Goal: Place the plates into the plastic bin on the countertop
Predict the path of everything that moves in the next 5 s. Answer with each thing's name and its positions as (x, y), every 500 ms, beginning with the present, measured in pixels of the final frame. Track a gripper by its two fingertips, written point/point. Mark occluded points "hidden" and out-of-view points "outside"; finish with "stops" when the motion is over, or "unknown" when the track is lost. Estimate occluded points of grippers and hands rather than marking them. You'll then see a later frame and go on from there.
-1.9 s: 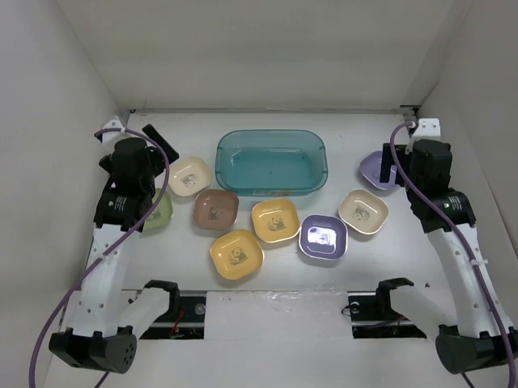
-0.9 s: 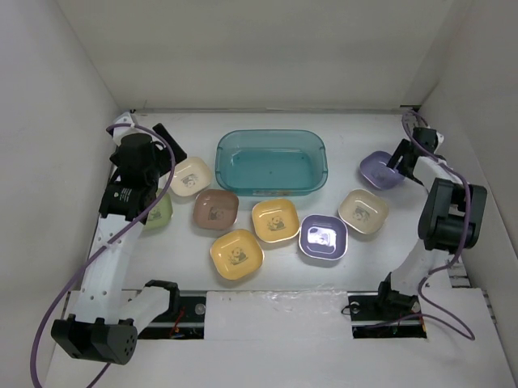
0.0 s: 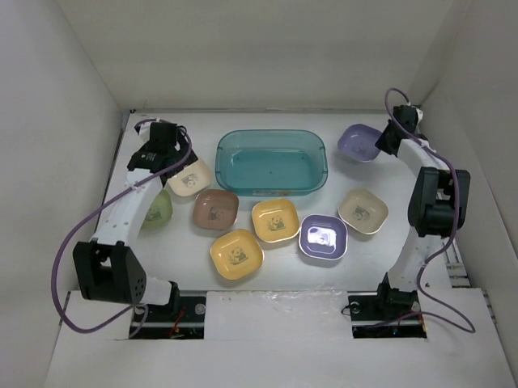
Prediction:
purple plate: (361, 142) (312, 111) (283, 147) (284, 162) (286, 162) (287, 162) (287, 162) hidden hidden hidden hidden
cream plate: (189, 176) (189, 176) (189, 176) (188, 175) (183, 167) (196, 125) (255, 131) (290, 158) (286, 161) stops
purple plate: (323, 237) (323, 237) (323, 237) (323, 237) (323, 237) (323, 237) (323, 237) (323, 237) (323, 237) (320, 239) (329, 217)
robot's left gripper: (161, 175)/(187, 159) (155, 161)/(179, 146) (158, 174)/(178, 164) (163, 180)/(175, 174) (168, 175)/(169, 174) (153, 125)/(154, 125) (235, 113)/(237, 113) (271, 150)/(272, 150) (263, 148)/(282, 149) (224, 134)/(254, 125) (201, 209)/(228, 198)
robot's right gripper: (381, 146)/(381, 146) (334, 107)/(334, 107) (299, 137)/(299, 137) (289, 144)/(293, 144) (287, 142)/(296, 140) (314, 135)/(325, 132) (353, 178)/(370, 175) (342, 226)/(361, 222) (334, 248)/(352, 247) (341, 246)/(341, 246) (355, 230)/(355, 230)

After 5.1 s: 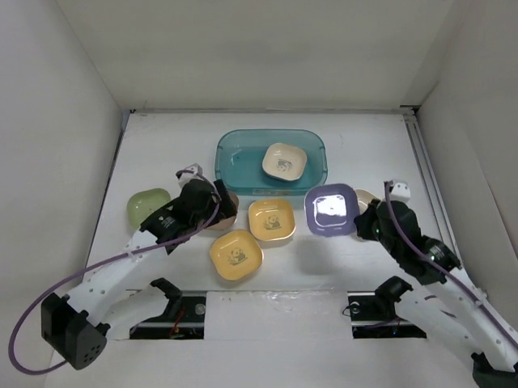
purple plate: (332, 210) (292, 150) (285, 160) stops
yellow plate: (236, 254) (236, 254) (236, 254) (254, 266) (286, 231) (283, 133) (289, 148) (285, 160) stops
cream plate: (363, 212) (363, 212) (363, 212) (363, 212) (363, 212) (363, 212) (363, 212) (359, 209) (357, 196) (344, 171) (305, 154)
yellow plate: (271, 219) (271, 219) (271, 219) (279, 217) stops
robot's left gripper: (206, 216)/(234, 206) (228, 260)/(257, 249) (216, 276)/(241, 263) (236, 277)/(237, 277) (261, 261)/(262, 261) (259, 146)/(261, 146) (269, 153)/(270, 153) (251, 153)/(277, 154) (219, 136)/(250, 127) (238, 228)/(269, 226) (253, 239)/(282, 237)
robot's right gripper: (355, 217)/(355, 217) (317, 160)/(317, 160) (304, 157)/(316, 162) (304, 124)/(322, 130) (325, 150)/(345, 154) (371, 168)/(398, 178) (370, 202)/(395, 214) (367, 213)/(385, 222) (373, 212)/(373, 212) (380, 171)/(380, 171) (319, 145)/(319, 145)

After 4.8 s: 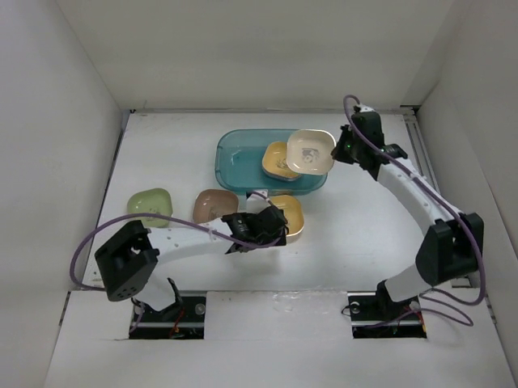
cream plate: (311, 152) (295, 157) (285, 159) stops
yellow plate: (281, 217) (283, 213) (284, 212) (285, 213) (301, 217) (288, 169) (279, 148) (285, 157) stops
brown plate: (215, 209) (215, 209) (215, 209) (215, 209) (215, 209) (215, 209) (215, 209) (216, 209) (225, 211) (241, 215) (248, 215)
robot's left gripper: (251, 238)/(280, 236) (255, 236)/(283, 234) (258, 233)/(286, 229) (255, 228)/(280, 223) (279, 232)/(280, 232) (250, 149)/(251, 149) (262, 150)/(263, 150) (225, 141)/(254, 135) (148, 153)/(178, 132) (160, 166)/(190, 148) (164, 167)/(194, 151)
robot's right gripper: (334, 152)/(334, 152) (302, 146)/(311, 149) (304, 129)/(316, 132) (304, 138)/(315, 140) (314, 138)/(325, 141) (346, 133)/(360, 136) (287, 201)/(302, 195) (236, 213)/(250, 208) (226, 218)/(240, 215) (246, 221)/(263, 217) (265, 217)/(281, 213)

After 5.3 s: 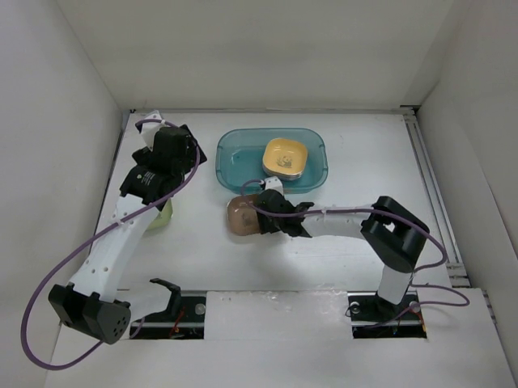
brown plate: (249, 215) (245, 211) (268, 151) (287, 156) stops
green plate: (150, 209) (150, 209) (150, 209) (150, 209) (150, 209) (152, 210) (154, 213) (202, 183) (270, 138) (275, 145) (287, 153)
robot's left gripper: (164, 168)/(194, 152) (136, 188)/(161, 166) (127, 203)/(150, 180) (129, 205)/(154, 183) (145, 208)/(169, 190) (162, 210)/(180, 197) (171, 205)/(172, 204) (187, 138)/(188, 137) (285, 138)/(287, 138) (290, 141)/(291, 141) (290, 143)/(316, 148)
robot's right gripper: (262, 224)/(273, 221) (264, 221)/(264, 221) (296, 148)/(296, 148) (307, 163)/(309, 164) (292, 155)/(304, 158) (288, 152)/(301, 153) (307, 151)/(320, 152) (338, 150)/(351, 151) (368, 160)/(384, 161) (369, 166)/(385, 166) (363, 166)/(386, 166)

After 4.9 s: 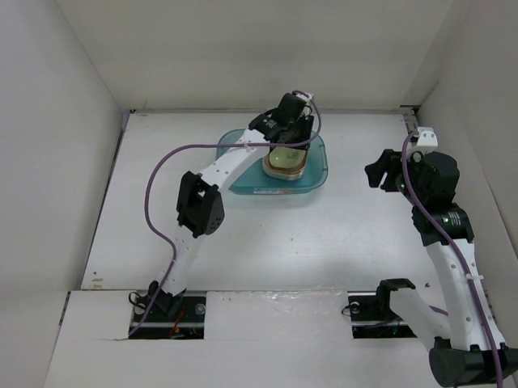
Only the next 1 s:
robot's left gripper: (298, 143)/(309, 145) (248, 125)/(283, 124) (151, 185)/(185, 173)
robot's right gripper: (366, 166)/(384, 166) (374, 169)/(407, 166) (408, 189)/(448, 186)

